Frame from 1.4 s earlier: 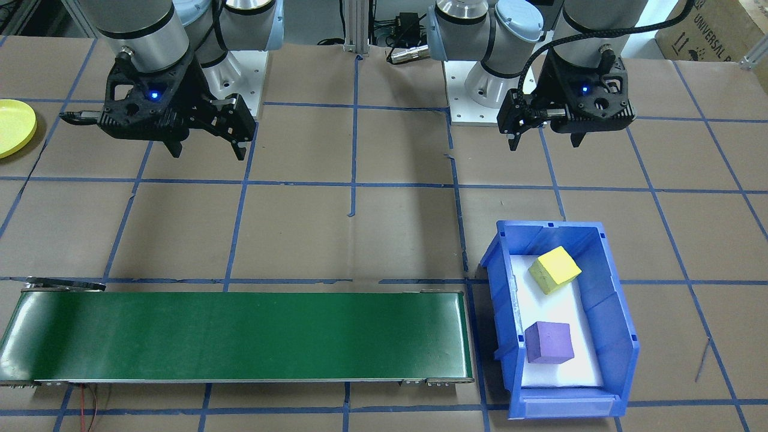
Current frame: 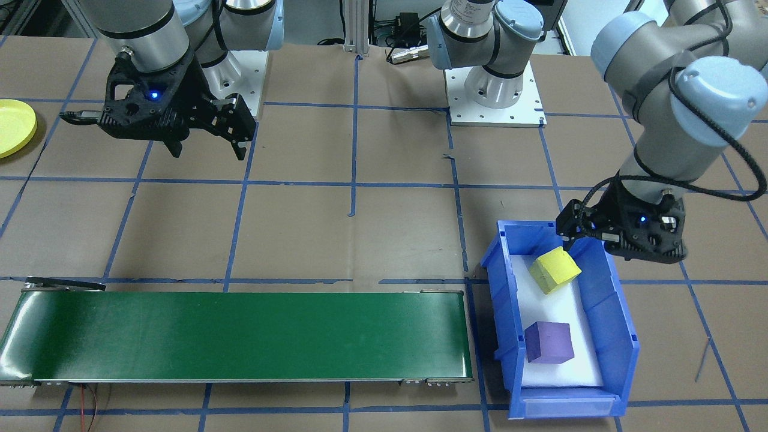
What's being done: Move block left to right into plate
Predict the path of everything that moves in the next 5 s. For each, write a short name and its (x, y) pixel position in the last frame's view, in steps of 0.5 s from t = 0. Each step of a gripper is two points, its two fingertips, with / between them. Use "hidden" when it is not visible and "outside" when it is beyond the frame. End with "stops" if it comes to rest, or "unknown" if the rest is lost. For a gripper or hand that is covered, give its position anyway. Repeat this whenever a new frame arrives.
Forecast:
purple cube: (548, 342) (548, 342) (548, 342) (548, 342) (548, 342) (548, 342) (553, 343) (524, 334) (492, 325) (470, 327) (451, 336)
left gripper: (176, 156)/(241, 160) (176, 156)/(241, 160) (176, 157)/(241, 160) (176, 157)/(241, 160) (176, 157)/(241, 160) (176, 157)/(241, 160) (176, 157)/(241, 160) (176, 157)/(241, 160) (176, 157)/(241, 160) (176, 163)/(241, 166) (176, 173)/(240, 176)
right gripper: (566, 247)/(618, 254) (559, 270)/(609, 276) (551, 292)/(600, 297) (545, 313)/(592, 316) (540, 330)/(586, 334) (535, 348)/(581, 352) (539, 349)/(578, 351) (507, 337)/(550, 335) (472, 323)/(520, 317) (455, 323)/(504, 317) (447, 328)/(495, 323)

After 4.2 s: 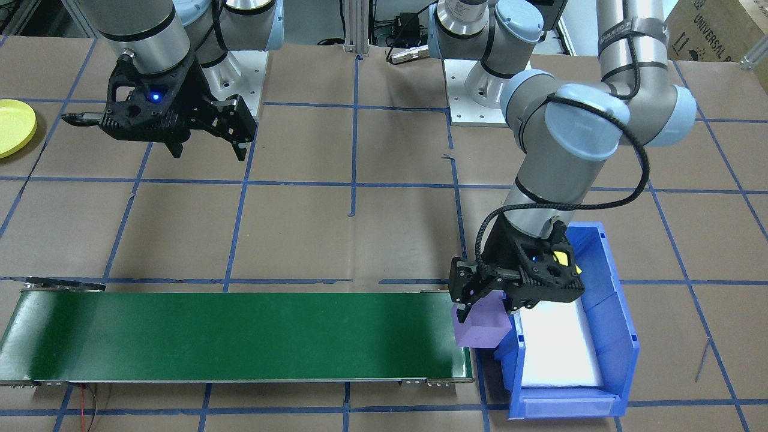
purple cube: (482, 322) (464, 330) (445, 339) (426, 343) (407, 343) (387, 343) (366, 343) (345, 343) (325, 343) (306, 343) (292, 343)
left gripper: (176, 157)/(241, 160) (176, 166)/(240, 169) (175, 175)/(239, 179) (162, 198)/(224, 202) (135, 235)/(194, 237) (108, 272)/(164, 273) (79, 299)/(132, 299) (58, 311)/(111, 307) stops
right gripper: (461, 319)/(510, 312) (453, 324)/(501, 319) (444, 330)/(493, 325) (465, 326)/(514, 322) (514, 314)/(564, 309) (563, 302)/(615, 296) (579, 296)/(642, 289) (562, 294)/(636, 287) (553, 286)/(620, 286) (544, 279)/(604, 284) (539, 277)/(595, 286)

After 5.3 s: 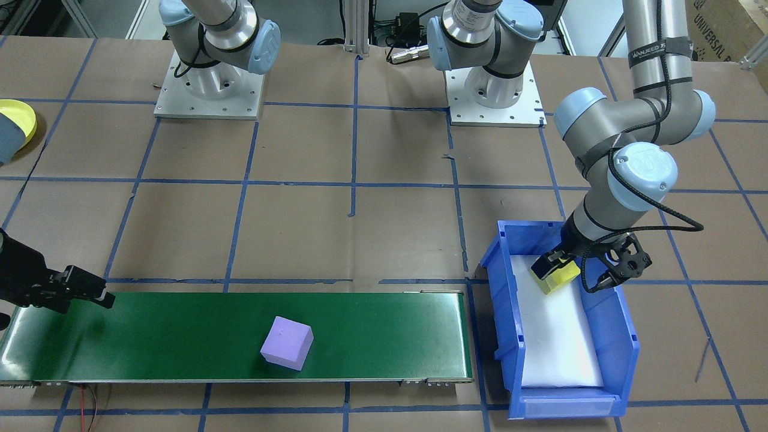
purple cube: (287, 343) (262, 343) (242, 343) (226, 343) (205, 343) (183, 343) (162, 343) (144, 343) (127, 343) (109, 343) (90, 344)
yellow cube: (554, 269) (554, 269) (559, 271) (567, 276) (532, 268) (482, 266) (446, 296) (422, 311) (405, 318) (386, 322) (364, 322)
left gripper: (62, 311)/(112, 305) (54, 323)/(103, 318) (50, 328)/(99, 324) (49, 330)/(98, 325) (49, 330)/(97, 325) (48, 330)/(96, 326) (44, 332)/(93, 329) (51, 335)/(101, 334) (66, 340)/(115, 340) (72, 344)/(122, 344) (66, 347)/(117, 346)
right gripper: (539, 277)/(593, 289) (540, 276)/(591, 291) (545, 276)/(596, 288) (554, 277)/(606, 283) (516, 266)/(565, 263) (463, 261)/(507, 253) (429, 290)/(473, 285) (425, 300)/(473, 297) (439, 299)/(494, 295) (464, 267)/(522, 262) (504, 192)/(561, 184)

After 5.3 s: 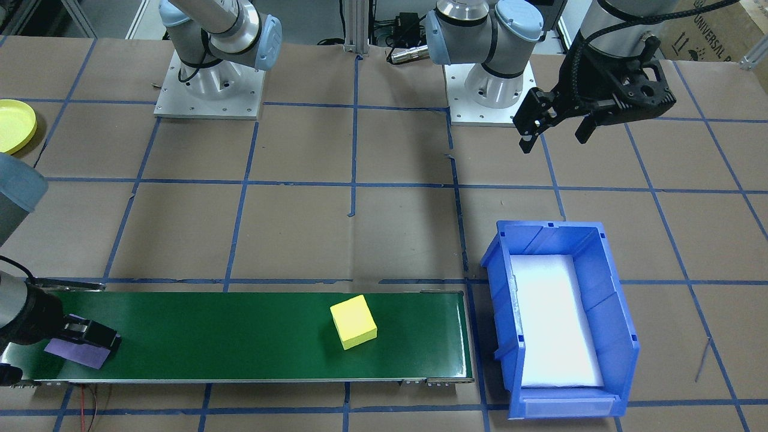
purple cube: (80, 344) (48, 334) (26, 326) hidden hidden hidden hidden hidden hidden hidden hidden
yellow cube: (353, 322) (335, 322) (317, 322) (301, 322) (285, 322) (266, 322) (246, 322) (226, 323) (200, 322) (174, 322) (156, 322)
left gripper: (62, 348)/(114, 347) (26, 334)/(78, 335) (2, 324)/(54, 328) outside outside outside outside outside outside (48, 336)/(101, 325) (70, 337)/(121, 325)
right gripper: (526, 151)/(582, 142) (535, 153)/(592, 142) (542, 153)/(599, 140) (544, 150)/(601, 135) stops

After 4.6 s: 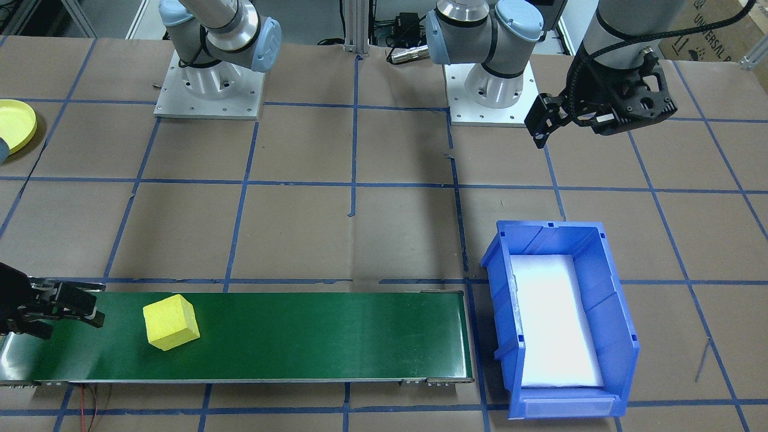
yellow cube: (170, 322) (153, 322) (131, 321) (100, 316) (68, 312) (46, 308) hidden hidden hidden hidden hidden
left gripper: (48, 336)/(101, 325) (74, 337)/(125, 325) (84, 335)/(133, 323) (62, 327)/(110, 318) (40, 318)/(88, 313) (24, 312)/(72, 310) outside outside outside outside outside

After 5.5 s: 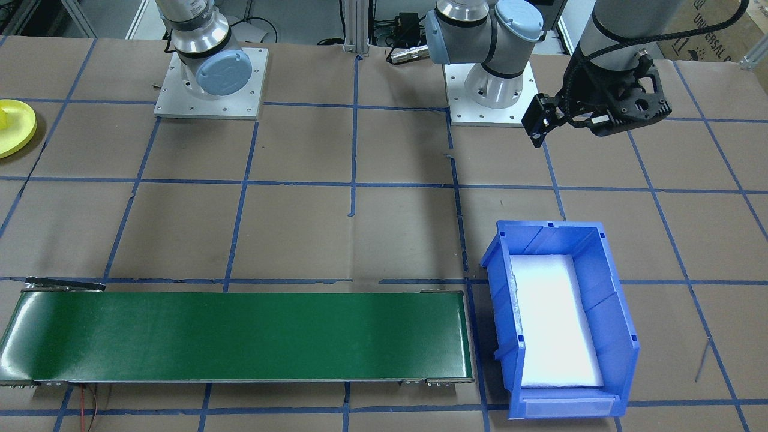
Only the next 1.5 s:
left gripper: outside (0, 144)/(28, 151) (81, 139)/(128, 148) (151, 134)/(215, 145)

